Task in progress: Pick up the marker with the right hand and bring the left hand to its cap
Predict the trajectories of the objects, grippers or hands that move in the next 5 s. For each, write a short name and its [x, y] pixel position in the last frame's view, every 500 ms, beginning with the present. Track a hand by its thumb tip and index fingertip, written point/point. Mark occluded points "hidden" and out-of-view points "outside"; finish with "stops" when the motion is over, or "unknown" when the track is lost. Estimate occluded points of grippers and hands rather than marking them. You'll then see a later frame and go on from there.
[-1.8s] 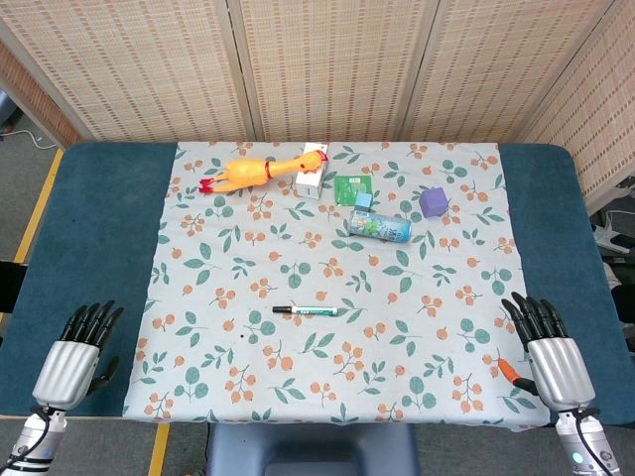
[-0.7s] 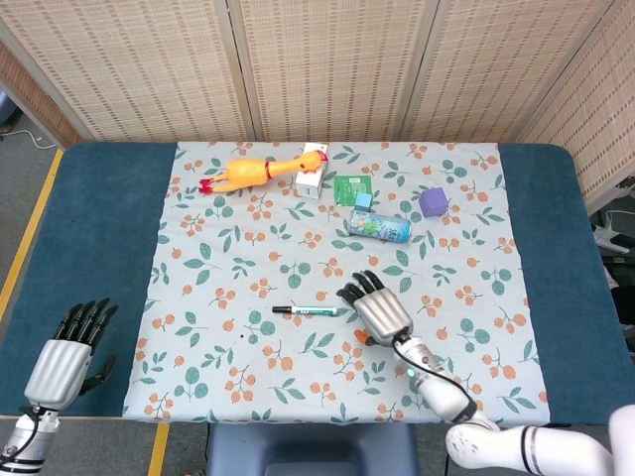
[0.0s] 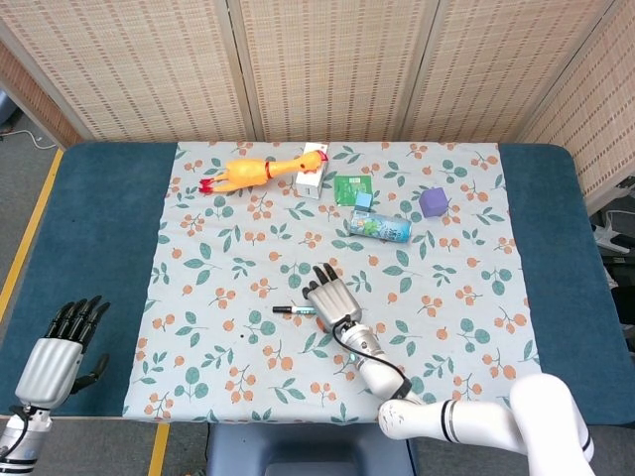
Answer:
white and green marker: [312, 310] [312, 312] [312, 315] [309, 319] [310, 319] [316, 301] [300, 299] [288, 298] [286, 297] [283, 298] [281, 300]
black marker cap: [282, 309] [282, 310] [282, 312] [282, 328] [280, 320] [289, 299] [272, 301] [259, 299] [258, 297] [253, 297] [251, 300]
left robot hand: [107, 355]/[109, 302] [107, 355]/[108, 302] [106, 355]/[107, 302] [105, 355]/[106, 302] [107, 356]/[108, 303] [125, 344]/[128, 293] [176, 326]/[190, 286] [222, 307]/[230, 283] [230, 307]/[237, 282] [240, 305]/[247, 281] [247, 305]/[253, 282]
right robot hand: [319, 319]/[305, 292] [314, 318]/[302, 297] [314, 320]/[303, 298] [311, 323]/[299, 301] [314, 323]/[303, 301] [323, 308]/[319, 291] [308, 305]/[301, 288] [296, 305]/[289, 286] [294, 303]/[287, 284] [289, 305]/[282, 285] [286, 306]/[280, 286]

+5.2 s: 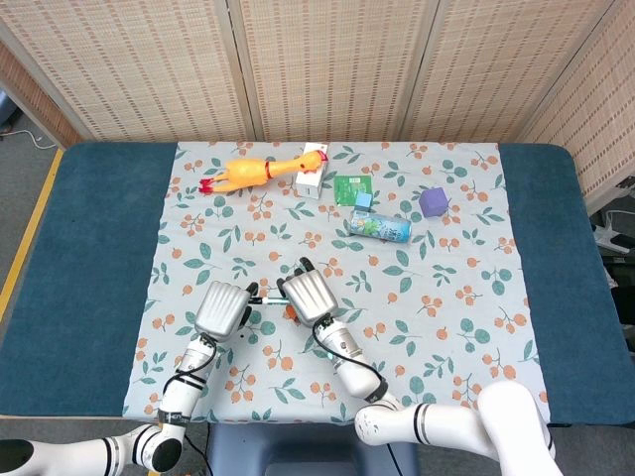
white and green marker: [282, 300] [282, 302] [281, 302] [281, 302] [280, 303] [279, 303] [280, 303] [282, 305] [290, 308] [315, 311] [321, 310]
black marker cap: [252, 300] [252, 301] [251, 301] [251, 301] [250, 301] [250, 301] [251, 301] [249, 302] [243, 301] [243, 310] [251, 301]
left robot hand: [249, 306]/[255, 284] [249, 305]/[255, 283] [249, 306]/[254, 284] [250, 306]/[255, 284] [249, 305]/[253, 283] [249, 305]/[253, 284] [250, 304]/[255, 284] [248, 305]/[252, 285] [242, 305]/[245, 283] [239, 318]/[245, 291] [221, 322]/[232, 277]
right robot hand: [287, 306]/[281, 286] [287, 307]/[281, 287] [286, 308]/[280, 287] [285, 308]/[279, 287] [285, 309]/[279, 287] [284, 310]/[278, 289] [284, 310]/[278, 289] [288, 311]/[282, 289] [296, 314]/[289, 292] [322, 317]/[312, 291] [352, 320]/[335, 279]

